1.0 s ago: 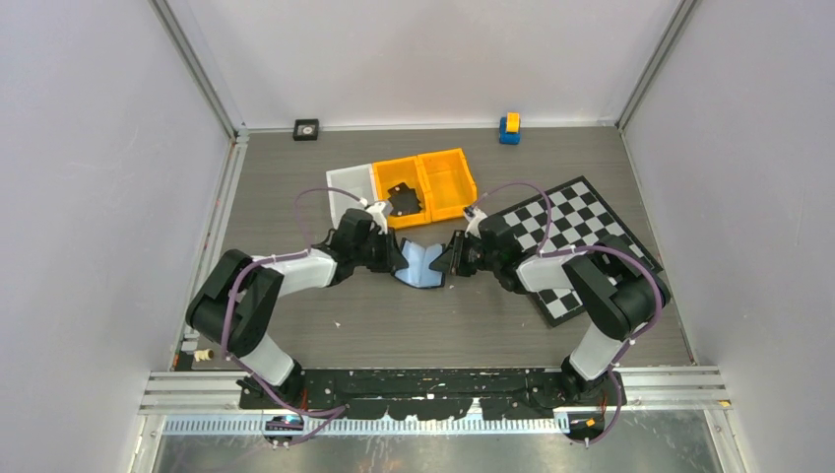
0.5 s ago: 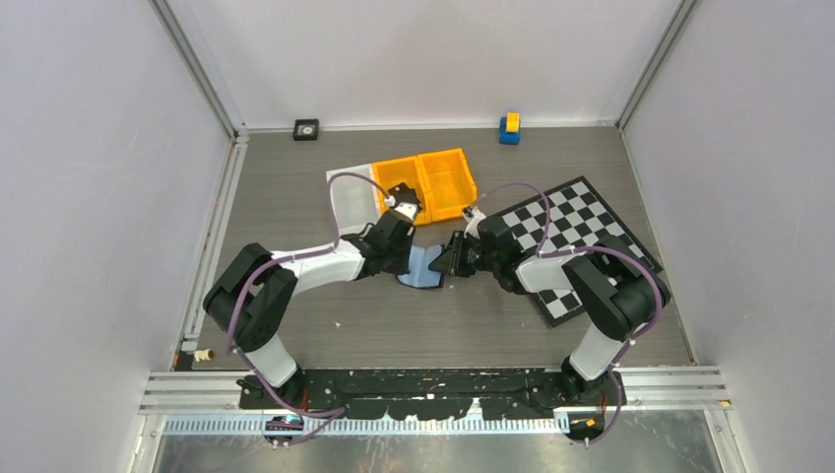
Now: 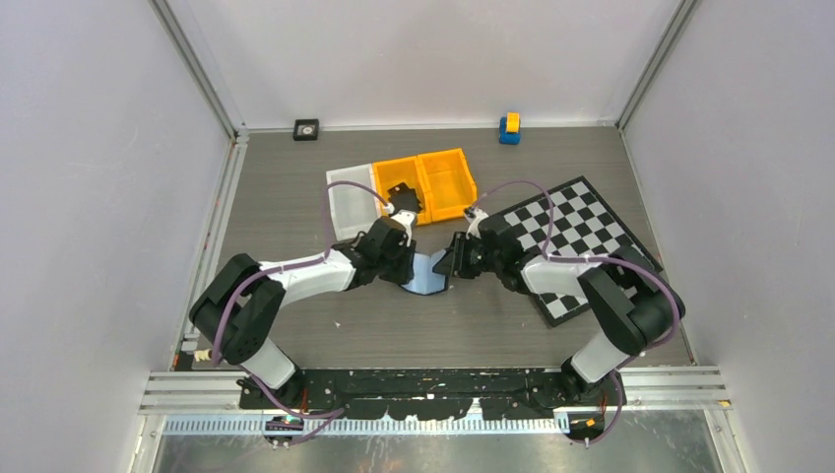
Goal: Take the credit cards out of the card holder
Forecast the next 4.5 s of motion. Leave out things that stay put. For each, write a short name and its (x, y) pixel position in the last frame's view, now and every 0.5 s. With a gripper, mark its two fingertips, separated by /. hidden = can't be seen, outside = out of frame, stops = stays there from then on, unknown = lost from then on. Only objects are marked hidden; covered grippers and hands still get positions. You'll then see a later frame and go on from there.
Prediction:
black card holder with blue sleeves: (425, 270) (456, 265) stops
robot's left gripper: (405, 272)/(413, 275) (386, 266)/(408, 269) (380, 262)/(401, 263) (376, 260)/(398, 262) (358, 251)/(389, 250) (356, 236)/(388, 243) (317, 227)/(354, 235) (296, 237)/(332, 238) (293, 233)/(329, 235) (294, 228)/(330, 230)
robot's right gripper: (434, 269)/(439, 269) (468, 256)/(473, 256) (439, 265)/(465, 260) (427, 269)/(458, 263) (464, 222)/(500, 222) (516, 222)/(555, 222) (532, 234)/(568, 236) (552, 227)/(582, 234) stops

